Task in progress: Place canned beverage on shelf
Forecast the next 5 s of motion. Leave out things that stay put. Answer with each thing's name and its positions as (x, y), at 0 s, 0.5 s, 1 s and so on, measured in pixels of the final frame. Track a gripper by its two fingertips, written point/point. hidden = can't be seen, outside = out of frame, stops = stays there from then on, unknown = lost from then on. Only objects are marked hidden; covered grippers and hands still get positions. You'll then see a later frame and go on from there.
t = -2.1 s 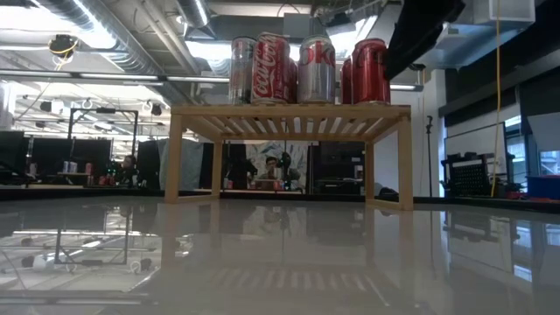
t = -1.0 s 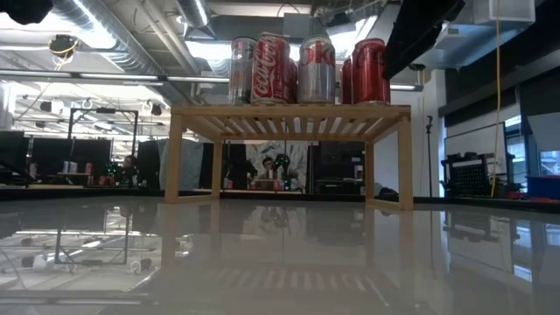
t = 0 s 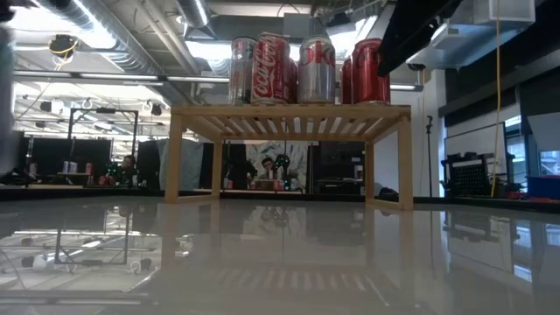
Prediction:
white Celsius can: (0, 101) (112, 54) (205, 20) (222, 33) (223, 47) (212, 48) (209, 56) (210, 58) (199, 31) (166, 65) (159, 118)
robot's left gripper: outside outside outside (209, 10)/outside (214, 25)/(219, 12) (190, 24)/(192, 11) (196, 33)/(199, 22) (204, 37)/(207, 25) (192, 6)/outside (158, 31)/(150, 4) (170, 94)/(164, 79)
robot's right gripper: (378, 58)/(378, 76) (368, 67)/(372, 82) (370, 62)/(374, 80) (378, 69)/(379, 83) (376, 70)/(376, 83) (372, 66)/(376, 82) (371, 65)/(376, 82) (370, 65)/(375, 82) (370, 65)/(375, 82) (365, 66)/(372, 82) (363, 70)/(369, 86)

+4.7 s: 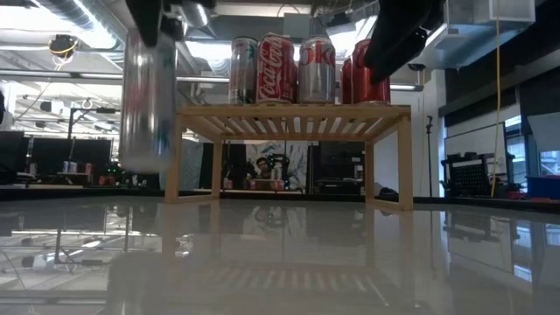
white Celsius can: (149, 99) (165, 131) (165, 131) (165, 141) (165, 141) (165, 141) (165, 141) (165, 140) (189, 38) (219, 43) (227, 53)
robot's left gripper: (160, 68)/(153, 48) (175, 95)/(170, 80) (177, 96)/(172, 79) (176, 77)/(168, 57) (167, 40)/(159, 3) (165, 59)/(154, 23) (178, 88)/(166, 66) (182, 107)/(169, 92) (198, 5)/outside (222, 16)/(223, 4) (237, 41)/(239, 28)

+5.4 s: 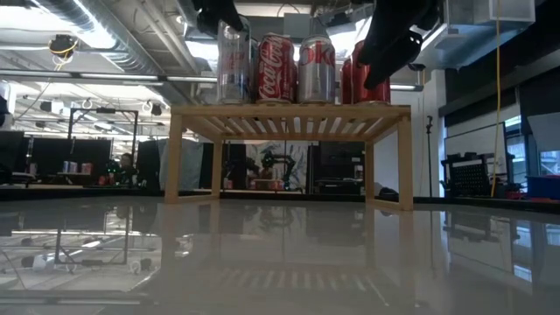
robot's left gripper: (237, 44)/(240, 31) (239, 45)/(242, 34) (241, 45)/(245, 31) (238, 6)/outside outside outside outside (147, 22)/(140, 11) (132, 38)/(123, 27) (130, 50)/(121, 41) (131, 51)/(122, 42)
robot's right gripper: (360, 67)/(365, 89) (360, 67)/(365, 89) (360, 67)/(366, 89) (360, 65)/(366, 89) outside/(372, 32) outside outside outside outside (492, 58)/(485, 63) (505, 53)/(496, 58)

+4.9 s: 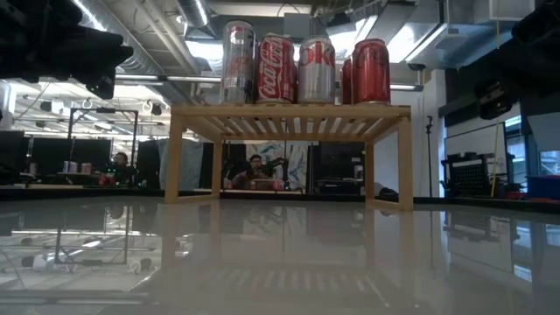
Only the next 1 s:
robot's right gripper: (491, 61)/(484, 66) outside outside

